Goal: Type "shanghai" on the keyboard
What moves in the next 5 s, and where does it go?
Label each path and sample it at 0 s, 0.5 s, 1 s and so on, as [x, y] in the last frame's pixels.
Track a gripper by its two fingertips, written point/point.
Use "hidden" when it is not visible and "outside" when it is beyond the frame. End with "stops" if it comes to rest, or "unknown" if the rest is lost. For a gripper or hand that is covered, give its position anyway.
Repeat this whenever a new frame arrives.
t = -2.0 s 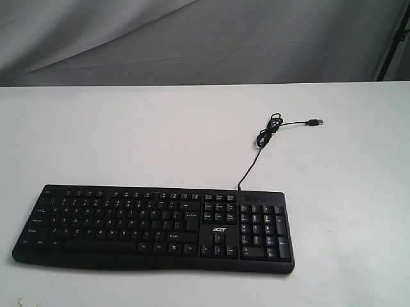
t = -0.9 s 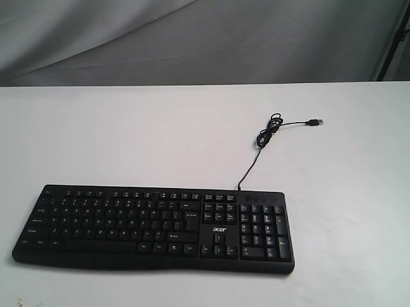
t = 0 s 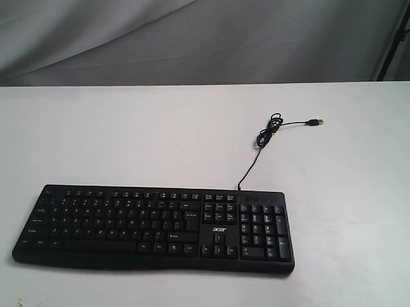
robot's right gripper: outside [282, 115]/[282, 115] [113, 151]/[113, 151] [59, 202]/[59, 202] [45, 213]/[45, 213] [50, 213]/[50, 213] [54, 218]/[54, 218] [55, 221]/[55, 221] [50, 197]/[50, 197] [92, 205]/[92, 205] [102, 210]/[102, 210]

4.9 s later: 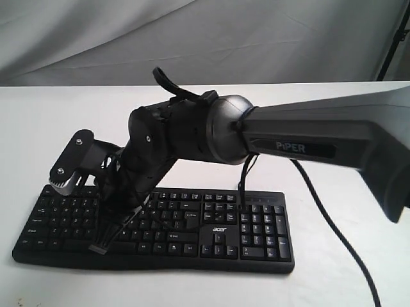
robot's right gripper: [105, 212]/[105, 212] [102, 215]/[102, 215] [103, 215]/[103, 215] [104, 214]/[104, 214] [104, 214]/[104, 214] [104, 214]/[104, 214] [104, 214]/[104, 214] [104, 216]/[104, 216] [105, 218]/[105, 218] [80, 198]/[80, 198] [43, 212]/[43, 212]

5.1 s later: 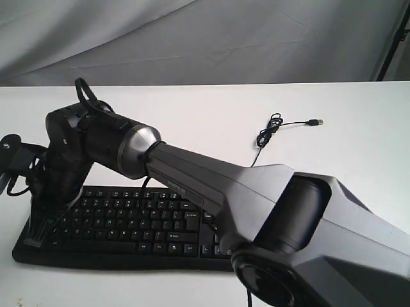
robot's right gripper: [42, 212]/[42, 212] [44, 215]/[44, 215] [44, 216]/[44, 216] [44, 216]/[44, 216] [51, 212]/[51, 212] [107, 210]/[107, 210] [105, 227]/[105, 227] [106, 230]/[106, 230] [105, 229]/[105, 229] [105, 230]/[105, 230] [82, 210]/[82, 210]

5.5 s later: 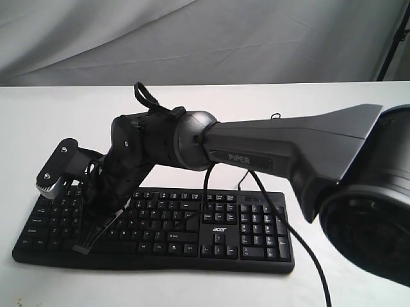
robot's right gripper: [88, 219]/[88, 219] [91, 218]/[91, 218] [91, 217]/[91, 217] [99, 209]/[99, 209] [104, 215]/[104, 215] [100, 216]/[100, 216] [100, 217]/[100, 217] [101, 217]/[101, 217] [54, 201]/[54, 201] [43, 213]/[43, 213] [43, 216]/[43, 216]

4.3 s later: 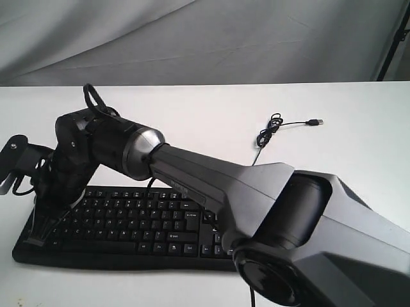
robot's right gripper: [42, 211]/[42, 211] [43, 214]/[43, 214] [43, 218]/[43, 218] [46, 216]/[46, 216] [75, 196]/[75, 196] [125, 203]/[125, 203] [125, 207]/[125, 207] [127, 209]/[127, 209] [125, 199]/[125, 199] [134, 155]/[134, 155] [139, 115]/[139, 115]

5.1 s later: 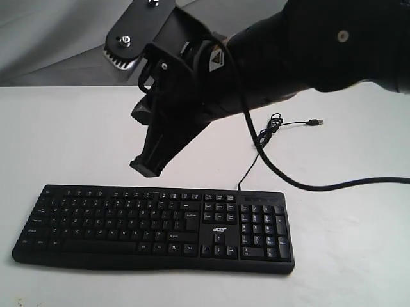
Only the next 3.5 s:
robot's right gripper: [138, 111]/[138, 111] outside outside outside outside outside stops

